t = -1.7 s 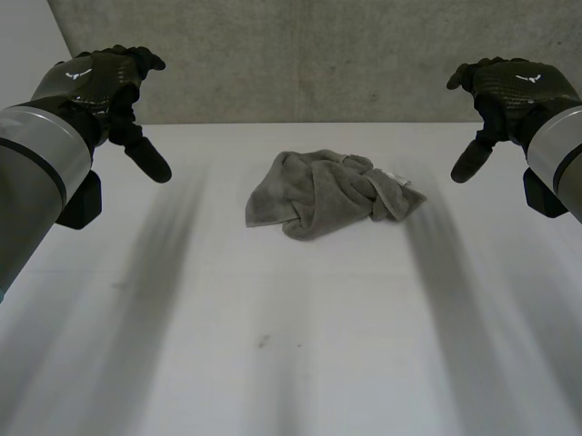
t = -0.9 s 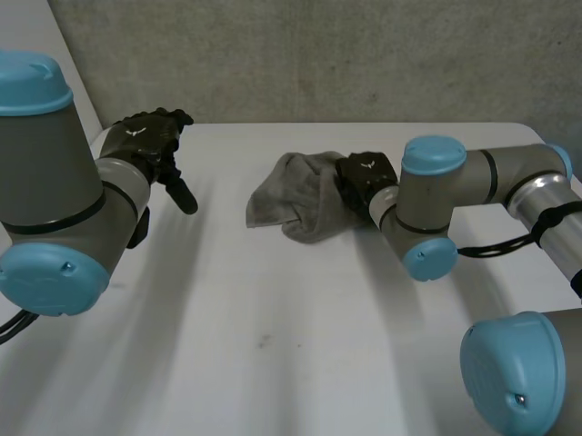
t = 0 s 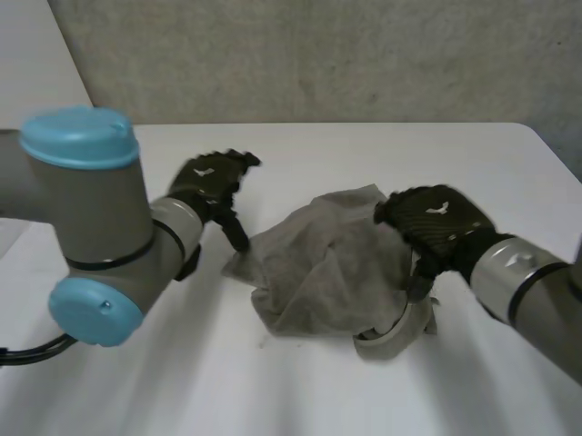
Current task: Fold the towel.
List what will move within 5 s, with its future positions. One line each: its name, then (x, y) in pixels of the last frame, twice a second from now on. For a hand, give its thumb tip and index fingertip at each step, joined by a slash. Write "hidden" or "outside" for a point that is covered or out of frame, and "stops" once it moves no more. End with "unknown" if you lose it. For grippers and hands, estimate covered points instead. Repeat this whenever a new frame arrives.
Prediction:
gray towel: (335, 271) (335, 271) (335, 271) (340, 258) (315, 260) (292, 266) (286, 270) (294, 243) (314, 201) (307, 253) (308, 254)
left hand: (244, 248)/(257, 163) (249, 260)/(264, 197) (254, 272)/(271, 231) (251, 244)/(266, 216) (209, 234)/(224, 208) (170, 230)/(184, 205) (154, 228)/(166, 207) (111, 192)/(122, 166) (47, 130)/(57, 98) (107, 197)/(121, 180) (142, 208)/(152, 191)
right hand: (415, 297)/(377, 219) (416, 320)/(379, 252) (417, 343)/(380, 285) (421, 277)/(393, 233) (404, 228)/(382, 198) (404, 222)/(375, 179) (411, 281)/(368, 221) (452, 235)/(421, 199) (557, 61)/(545, 36) (476, 135)/(465, 103) (441, 168)/(428, 102)

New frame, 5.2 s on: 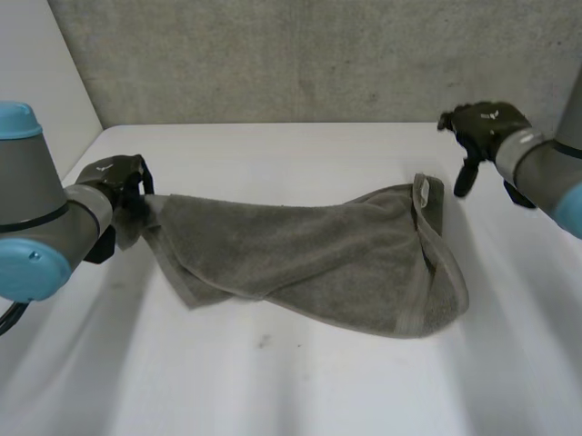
gray towel: (308, 254) (305, 257) (280, 243) (302, 211) (295, 195) (294, 210) (304, 242) (306, 245) (309, 242) (312, 238) (316, 235)
left hand: (139, 211)/(149, 193) (135, 226)/(145, 208) (131, 223)/(143, 204) (72, 188)/(84, 162) (105, 192)/(116, 168) (139, 228)/(149, 207) (149, 306)/(165, 235) (149, 354)/(180, 290) (146, 349)/(177, 293) (142, 332)/(169, 280) (148, 299)/(172, 251)
right hand: (460, 193)/(441, 126) (435, 339)/(403, 284) (464, 249)/(438, 210) (535, 137)/(515, 108) (486, 164)/(469, 136) (446, 232)/(428, 206) (479, 263)/(462, 239) (487, 262)/(470, 239) (485, 266)/(468, 243) (484, 270)/(466, 246) (481, 281)/(462, 256)

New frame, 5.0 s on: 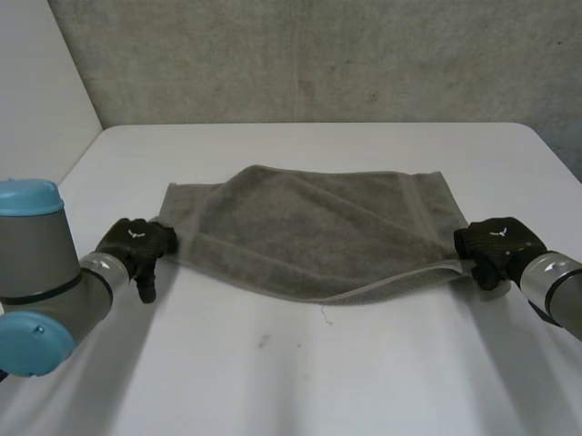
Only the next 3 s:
gray towel: (316, 235) (320, 235) (320, 235) (320, 235) (318, 244) (316, 274) (320, 267)
left hand: (148, 299)/(172, 251) (164, 269)/(184, 223) (179, 243)/(199, 199) (182, 233)/(195, 213) (153, 274)/(171, 250) (106, 324)/(127, 294) (128, 273)/(147, 244)
right hand: (481, 281)/(462, 256) (478, 286)/(458, 262) (478, 291)/(457, 264) (478, 291)/(457, 264) (493, 280)/(472, 257) (517, 288)/(492, 267) (505, 267)/(476, 243)

